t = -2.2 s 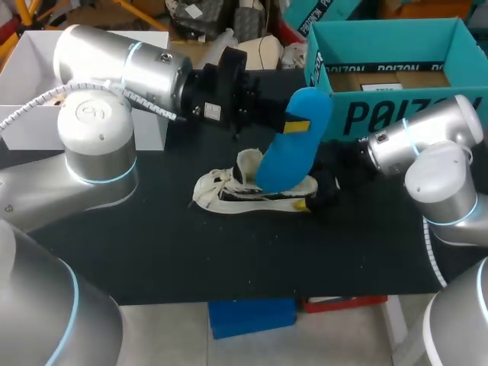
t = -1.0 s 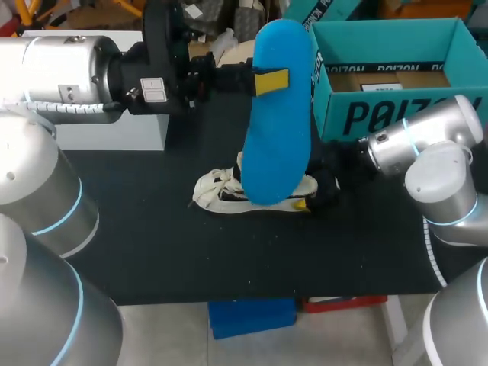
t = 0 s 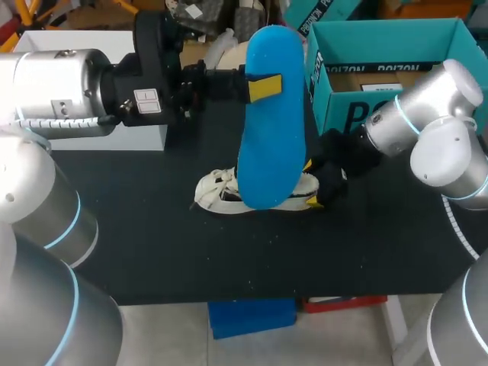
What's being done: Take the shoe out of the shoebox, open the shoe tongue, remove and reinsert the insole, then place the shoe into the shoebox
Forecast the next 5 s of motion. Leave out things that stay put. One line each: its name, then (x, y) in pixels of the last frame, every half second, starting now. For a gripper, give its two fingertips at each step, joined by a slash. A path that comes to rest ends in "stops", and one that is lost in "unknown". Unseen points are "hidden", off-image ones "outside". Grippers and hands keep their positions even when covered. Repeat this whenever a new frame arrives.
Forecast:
robot's right gripper: (306, 204)/(303, 177) (304, 201)/(300, 172) (298, 201)/(294, 173) (291, 207)/(289, 179) (289, 208)/(287, 180) (297, 196)/(293, 167) (304, 198)/(299, 170) (303, 205)/(300, 177) (305, 208)/(301, 181) (305, 186)/(299, 158) (281, 183)/(275, 155)

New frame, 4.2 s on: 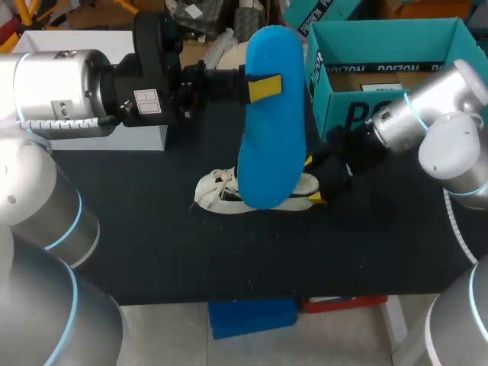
white and black sneaker: (257, 190) (257, 190) (257, 190) (257, 190) (257, 190) (260, 182) (270, 153) (271, 160) (272, 167) (271, 171) (268, 172)
robot's right gripper: (308, 201)/(303, 173) (295, 181)/(289, 154) (273, 184)/(267, 157) (269, 185)/(267, 171) (267, 179)/(267, 178) (269, 172)/(269, 172) (289, 139)/(289, 138) (288, 153)/(288, 152) (283, 163)/(284, 163) (282, 175)/(283, 175) (260, 150)/(286, 153)

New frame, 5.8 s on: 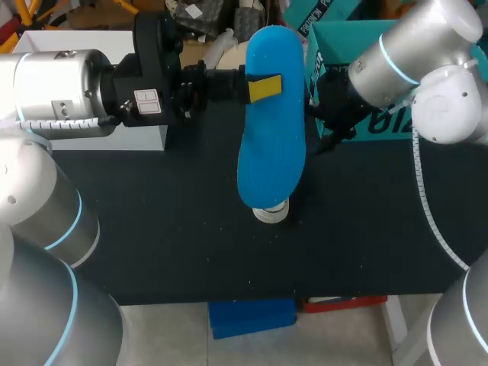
blue and white insole: (272, 120) (272, 120) (273, 118) (279, 118) (289, 139) (286, 160) (279, 188) (269, 194) (270, 201) (266, 207) (270, 190)
robot's left gripper: (280, 80)/(280, 82) (280, 80)/(280, 82) (280, 80)/(280, 82) (286, 88)/(286, 91) (299, 126)/(299, 129) (304, 129)/(304, 133) (289, 188)/(289, 192) (283, 209)/(283, 213) (288, 226)/(288, 229) (279, 240)/(279, 242) (284, 214)/(284, 216)
robot's right gripper: (278, 139)/(308, 152) (289, 124)/(309, 147) (299, 121)/(305, 148) stops

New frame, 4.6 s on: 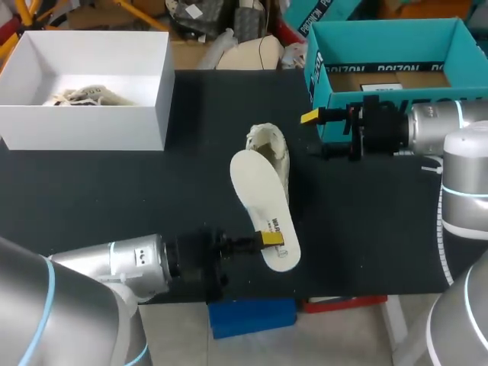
blue and white insole: (265, 208) (272, 186) (278, 164) (279, 155) stops
robot's left gripper: (282, 240)/(281, 241) (287, 208)/(286, 209) (294, 178)/(294, 179) (283, 184)/(283, 186) (283, 184)/(282, 186) (283, 184)/(282, 186) (283, 184)/(282, 186) (283, 184)/(282, 186) (276, 177)/(273, 183) (277, 152)/(256, 165) (287, 148)/(257, 152)
robot's right gripper: (301, 122)/(305, 149) (301, 122)/(304, 149) (301, 122)/(304, 149) (300, 122)/(304, 149) (299, 123)/(303, 149) (280, 140)/(283, 159) (269, 152)/(270, 157) (272, 153)/(272, 154) stops

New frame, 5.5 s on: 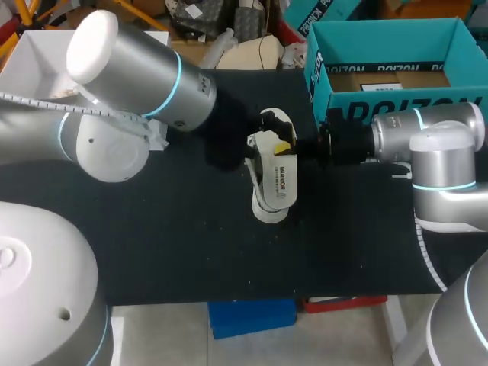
robot's left gripper: (293, 143)/(258, 154) (300, 145)/(260, 161) (304, 154)/(260, 164) (314, 156)/(271, 162) (309, 131)/(267, 137) (296, 102)/(257, 108) (295, 90)/(257, 96) (299, 108)/(259, 112) (303, 151)/(259, 154) (287, 166)/(246, 177) (276, 165)/(238, 181)

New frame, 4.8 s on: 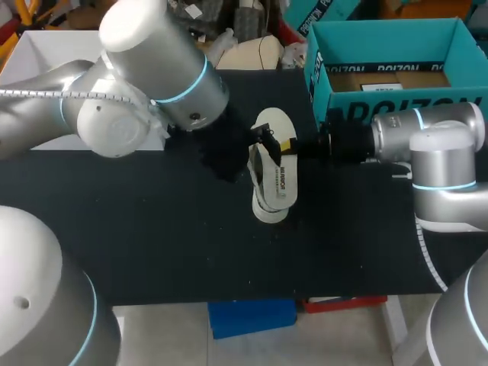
blue and white insole: (277, 157) (277, 157) (277, 157) (277, 157) (277, 157) (277, 157) (277, 158) (277, 159) (267, 169) (257, 179) (251, 185)
robot's left gripper: (277, 165)/(239, 180) (278, 166)/(242, 183) (267, 170)/(239, 187) (260, 169)/(240, 189) (263, 158)/(255, 185) (276, 162)/(274, 176) (282, 163)/(282, 165) (281, 168)/(281, 170) (263, 188)/(262, 190) (252, 193)/(251, 194) (246, 206)/(244, 208)
robot's right gripper: (273, 152)/(273, 154) (273, 152)/(273, 154) (273, 152)/(273, 154) (273, 152)/(273, 154) (273, 152)/(273, 154) (273, 152)/(273, 154) (274, 151)/(274, 153) (279, 145)/(281, 155) (300, 149)/(315, 170) (307, 151)/(326, 171) (307, 153)/(327, 172)

